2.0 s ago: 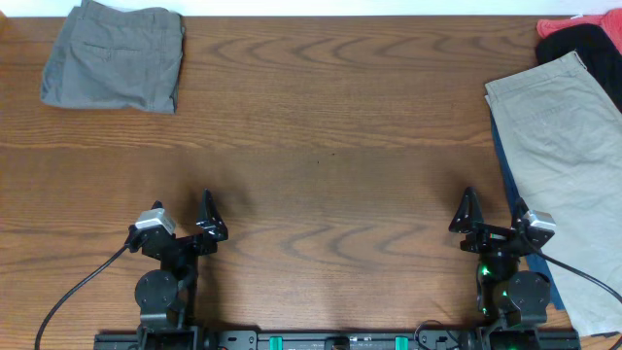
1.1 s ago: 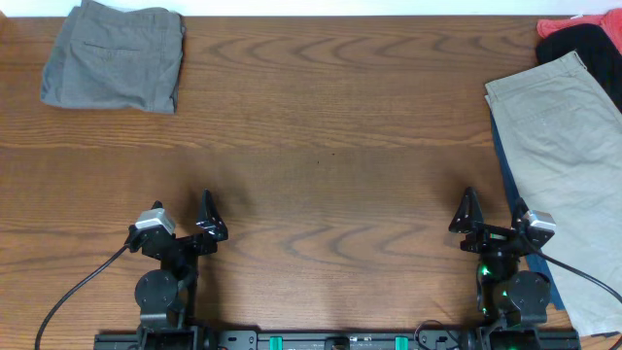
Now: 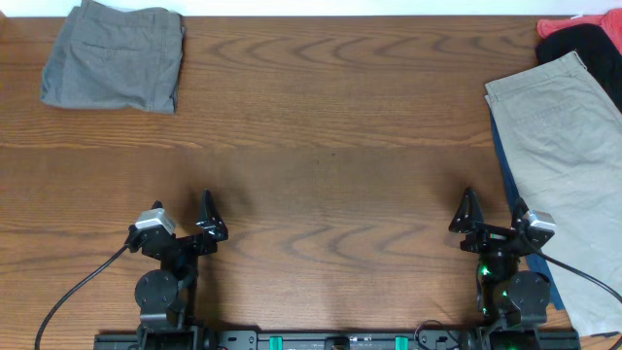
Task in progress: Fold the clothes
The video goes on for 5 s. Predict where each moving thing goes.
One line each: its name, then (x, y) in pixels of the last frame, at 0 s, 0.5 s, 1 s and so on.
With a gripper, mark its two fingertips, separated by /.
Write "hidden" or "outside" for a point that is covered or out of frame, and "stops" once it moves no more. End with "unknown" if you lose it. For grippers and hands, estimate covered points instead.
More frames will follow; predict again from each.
robot's right gripper: (469, 188)/(516, 198) (469, 188)/(516, 198) (469, 188)/(516, 198) (469, 188)/(516, 198) (469, 188)/(516, 198) (469, 188)/(516, 198) (469, 188)/(516, 198) (469, 188)/(516, 198) (422, 207)/(451, 199) (424, 222)/(453, 188) (443, 111)/(498, 98)

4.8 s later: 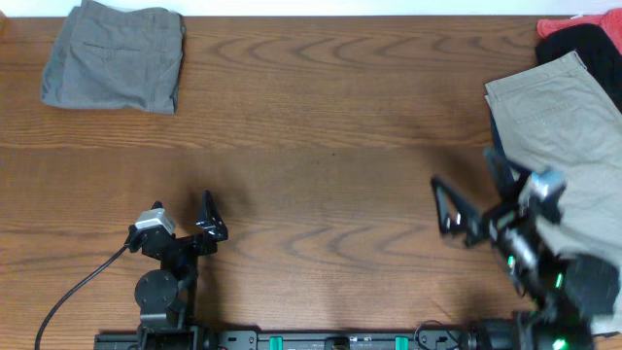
khaki shorts: (577, 179) (577, 179) (577, 179) (577, 179) (577, 179) (577, 179) (577, 179) (577, 179) (577, 179) (557, 177) (506, 174)
robot's right gripper: (433, 174)/(480, 147) (456, 66)/(510, 65) (472, 84)/(522, 85) (481, 102)/(519, 99) (486, 102)/(518, 98) (486, 107)/(518, 102) (495, 106)/(510, 104) (499, 99)/(506, 97) (506, 93)/(506, 93) (523, 74)/(523, 74) (424, 38)/(424, 38)

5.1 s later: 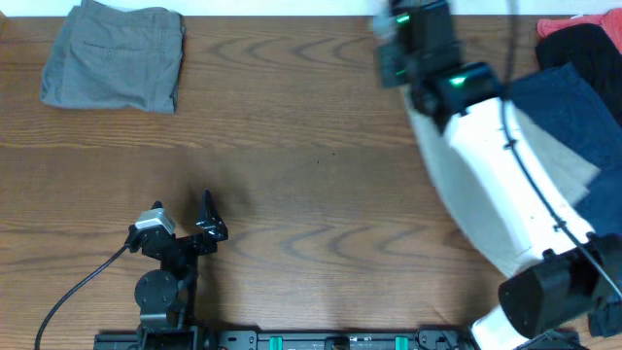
khaki shorts: (496, 173) (420, 175) (361, 179) (342, 183) (342, 183) (342, 183) (341, 182) (340, 176) (339, 169) stops
robot's right gripper: (385, 50)/(385, 50) (258, 126)/(258, 126) (238, 146)/(248, 140) (332, 123)/(381, 113) (427, 157)/(477, 162) (444, 190)/(488, 203) (443, 206)/(473, 216) (454, 189)/(454, 189) (443, 172)/(463, 178) (452, 138)/(498, 153) (565, 132)/(616, 161)

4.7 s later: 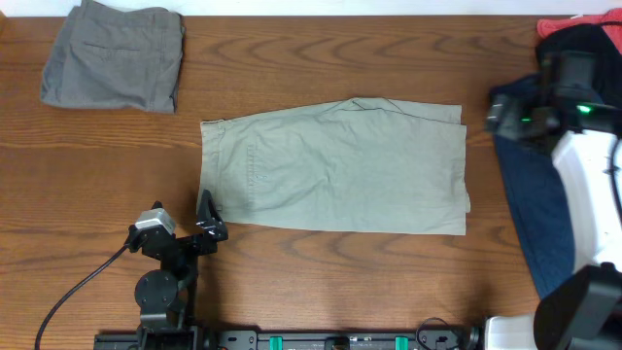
robot's left gripper: (162, 203)/(207, 192) (162, 203)/(207, 192) (163, 203)/(207, 192) (203, 199)/(237, 198) (179, 180)/(227, 170) (177, 166)/(222, 154) (189, 180)/(223, 163) (195, 185)/(227, 170) (203, 186)/(232, 174) (225, 186)/(232, 184) (218, 191)/(219, 190)
robot's right gripper: (506, 117)/(556, 139) (570, 134)/(620, 163) stops

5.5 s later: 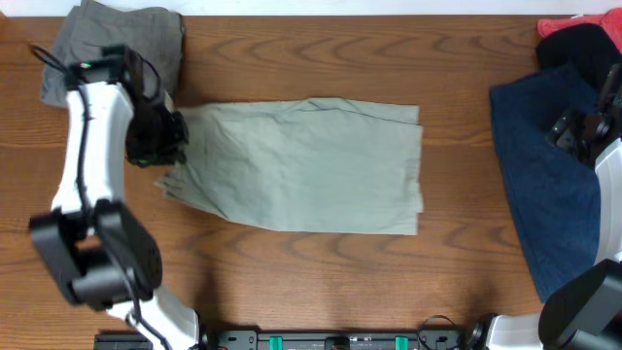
khaki shorts: (299, 165) (266, 157) (285, 158) (301, 157) (310, 157) stops
robot's left gripper: (181, 160)/(182, 160) (191, 138)/(192, 138) (237, 133)/(238, 133) (285, 131)/(287, 131) (308, 134)/(309, 135) (324, 144)/(330, 144) (320, 149)/(359, 151) (335, 148)/(357, 149) (368, 170)/(369, 171) (380, 189)/(381, 189) (370, 137)/(371, 138)

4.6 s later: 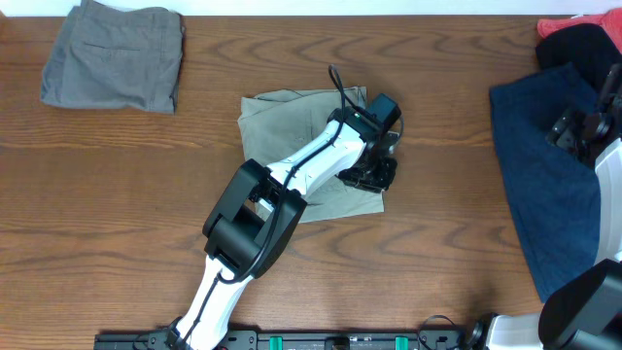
khaki shorts: (313, 156) (313, 156) (313, 156) (318, 157) (318, 160) (318, 160) (318, 160) (318, 160) (316, 159) (294, 144) (233, 101)
robot's left gripper: (378, 192)/(379, 192) (366, 132)/(367, 132) (365, 150)/(366, 151) (377, 165)/(378, 165) (354, 166)/(392, 177) (265, 124)/(311, 121) (228, 153)/(265, 140) (251, 165)/(282, 154) (274, 174)/(275, 173) (241, 129)/(242, 129) (180, 84)/(181, 84)

